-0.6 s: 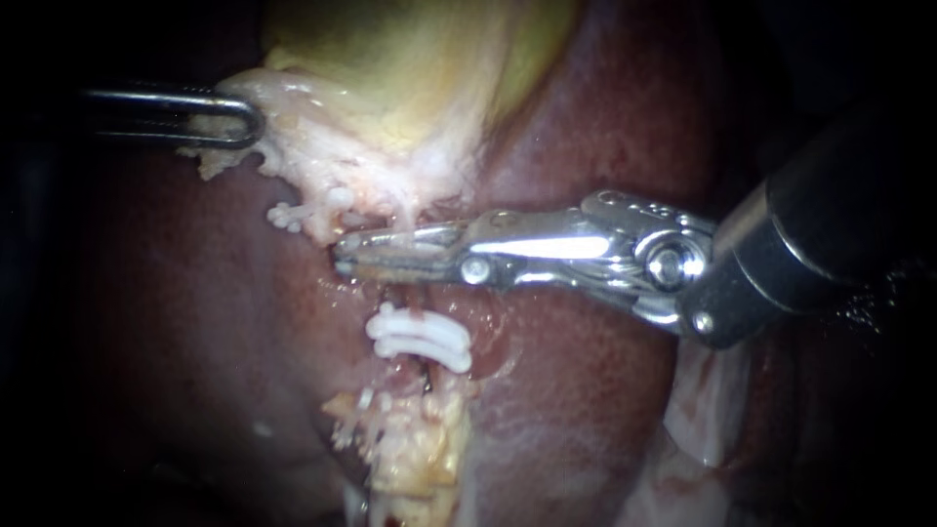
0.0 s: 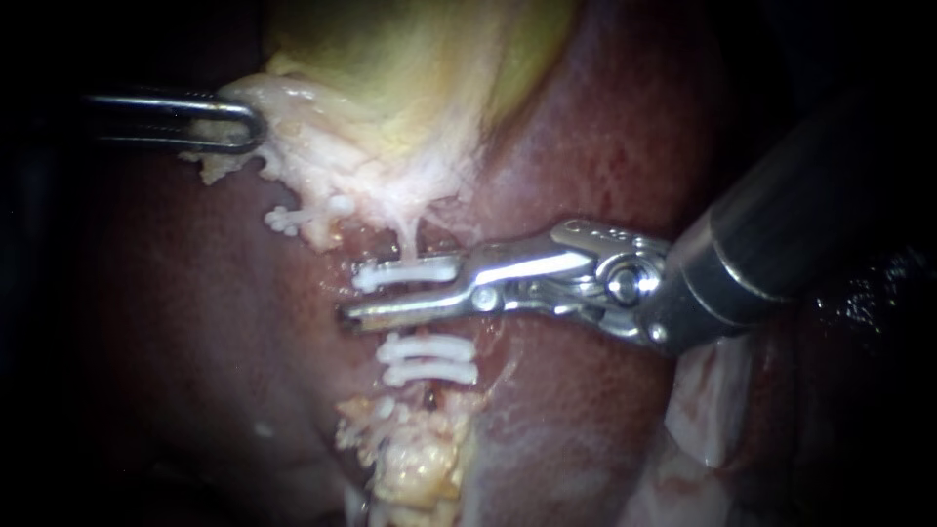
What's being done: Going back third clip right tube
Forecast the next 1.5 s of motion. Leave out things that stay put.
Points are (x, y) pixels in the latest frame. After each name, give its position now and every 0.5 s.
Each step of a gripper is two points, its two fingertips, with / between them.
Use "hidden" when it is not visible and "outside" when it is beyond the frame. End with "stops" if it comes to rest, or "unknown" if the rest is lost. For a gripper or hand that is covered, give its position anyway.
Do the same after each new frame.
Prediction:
white surgical clip: (404, 274) (414, 243) stops
right gripper: (356, 271)/(341, 316) (417, 247)/(409, 302) (500, 239)/(490, 319) (539, 244)/(529, 334)

